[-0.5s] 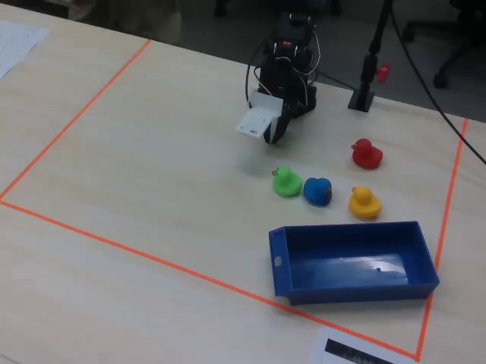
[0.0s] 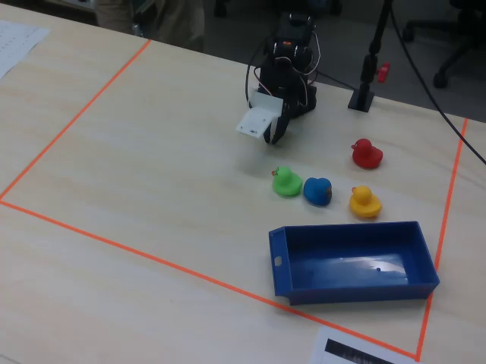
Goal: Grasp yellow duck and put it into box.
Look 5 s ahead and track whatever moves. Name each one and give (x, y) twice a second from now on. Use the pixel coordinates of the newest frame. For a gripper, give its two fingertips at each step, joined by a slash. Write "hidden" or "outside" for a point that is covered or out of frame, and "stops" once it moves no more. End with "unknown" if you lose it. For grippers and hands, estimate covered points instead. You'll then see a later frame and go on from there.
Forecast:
gripper: (269, 144)/(269, 144) (269, 144)/(269, 144) (269, 144)/(269, 144) (269, 144)/(269, 144) (269, 144)/(269, 144) (261, 146)/(266, 148) (313, 122)/(333, 126) (348, 157)/(369, 163) (357, 176)/(379, 183) (355, 185)/(382, 193) (352, 196)/(374, 202)

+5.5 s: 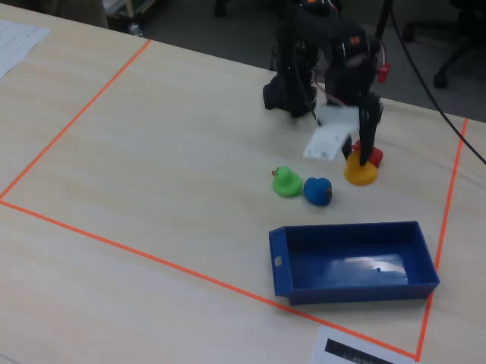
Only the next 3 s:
yellow rubber duck: (360, 169) (379, 199) (376, 242) (373, 253) (381, 256) (377, 255) (377, 255)
gripper: (354, 169)/(357, 169) (373, 194)/(377, 194) (377, 233)/(389, 236) (357, 183)/(381, 186) (278, 115)/(278, 115) (266, 140)/(266, 140) (265, 143)/(265, 143)

